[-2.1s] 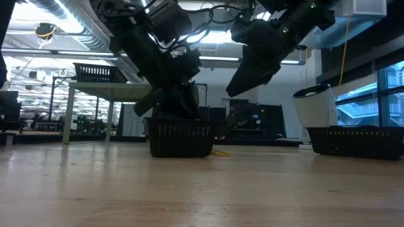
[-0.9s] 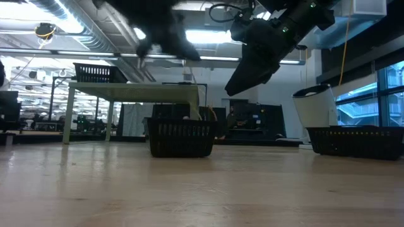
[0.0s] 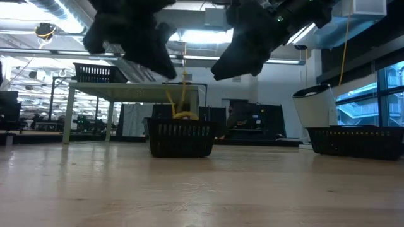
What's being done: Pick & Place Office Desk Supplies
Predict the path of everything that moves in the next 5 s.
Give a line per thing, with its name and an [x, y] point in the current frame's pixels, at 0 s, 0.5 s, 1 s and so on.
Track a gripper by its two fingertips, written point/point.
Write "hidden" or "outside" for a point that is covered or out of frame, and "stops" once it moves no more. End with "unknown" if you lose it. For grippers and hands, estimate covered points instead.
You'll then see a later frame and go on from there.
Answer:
yellow cable: [181, 109] [178, 113] [182, 123] hidden hidden hidden hidden hidden hidden hidden hidden
black plastic basket: [181, 137] [181, 137] [181, 137] [181, 137] [181, 137] [185, 138] [182, 122] [172, 94] [161, 66] [160, 55] [160, 41]
robot's left gripper: [175, 74]/[175, 74] [171, 95]/[170, 95] [172, 91]/[168, 96] [175, 87]/[170, 86] [172, 125]/[165, 125] [170, 129]/[165, 131] [160, 103]/[159, 103] [148, 27]/[148, 27] [137, 39]/[137, 39] [137, 38]/[136, 38] [140, 22]/[140, 22]
robot's right gripper: [212, 74]/[215, 80] [210, 66]/[213, 73] [208, 63]/[211, 70] [208, 64]/[212, 71] [210, 68]/[217, 72] [216, 64]/[224, 65] [210, 61]/[213, 66] [209, 52]/[209, 61] stops

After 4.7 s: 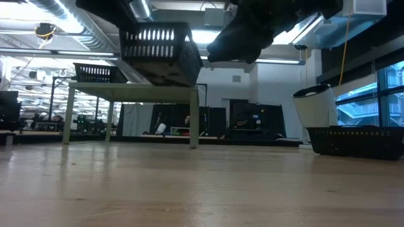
black plastic basket: [162, 54] [159, 33] [146, 40] [145, 62] [142, 70] [140, 73] stops
black plastic basket: [357, 142] [357, 142] [357, 142] [357, 142] [357, 142] [357, 142] [357, 142] [357, 142] [357, 142] [359, 142] [338, 138]
robot's left gripper: [138, 35]/[138, 35] [141, 17]/[141, 17] [130, 22]/[130, 22] [136, 53]/[136, 53] [132, 61]/[132, 62] [131, 62]/[129, 63] [130, 59]/[127, 63] [139, 41]/[135, 43] [145, 6]/[139, 4] outside outside
robot's right gripper: [208, 51]/[209, 60] [208, 50]/[208, 59] [207, 49]/[208, 58] [207, 48]/[207, 58] [207, 48]/[207, 58] [207, 48]/[207, 58] [205, 50]/[207, 58] [298, 79]/[295, 82] outside/[393, 118] outside outside

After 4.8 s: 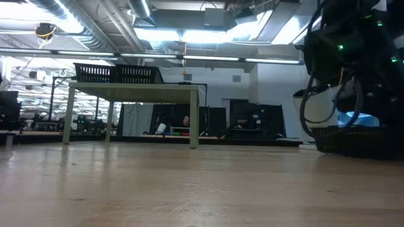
black plastic basket: [361, 141] [304, 133] [252, 129] [229, 138] [229, 139] [229, 139] [229, 139] [228, 139] [226, 139] [235, 124] [234, 78]
robot's left gripper: outside outside outside outside outside [159, 6]/outside [205, 58]/[203, 56] [216, 119]/[213, 123] [216, 133]/[214, 137] [213, 131]/[213, 131] [222, 78]/[222, 78]
robot's right gripper: outside [348, 116]/[347, 116] [255, 129]/[255, 129] [228, 126]/[227, 126] [255, 99]/[246, 99] [297, 84]/[287, 86] [307, 103]/[302, 107] [305, 116]/[303, 120] stops

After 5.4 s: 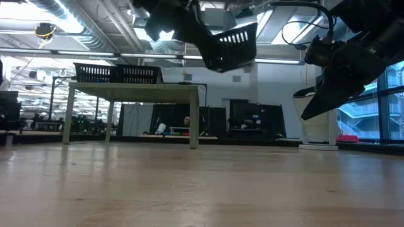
black plastic basket: [229, 49] [204, 57] [190, 73] [188, 75] [183, 75] stops
robot's left gripper: [218, 49]/[218, 49] [196, 52]/[196, 52] [181, 70]/[181, 70] [179, 72]/[179, 72] [177, 71]/[176, 72] [174, 72]/[173, 74] [173, 58]/[172, 62] [146, 16]/[147, 16] [122, 35]/[120, 29] [110, 46]/[106, 40] [105, 50]/[101, 45]

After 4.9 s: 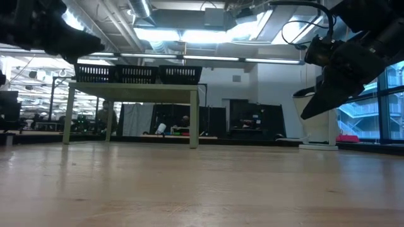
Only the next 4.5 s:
robot's left gripper: [105, 49]/[101, 44] [110, 56]/[106, 50] stops
robot's right gripper: [305, 114]/[302, 118] [304, 113]/[302, 118] [304, 113]/[301, 118] [303, 110]/[301, 115] [306, 80]/[303, 94] outside/[287, 15] outside/[296, 1] outside/[307, 13] [324, 16]/[315, 31] [321, 22]/[314, 34]

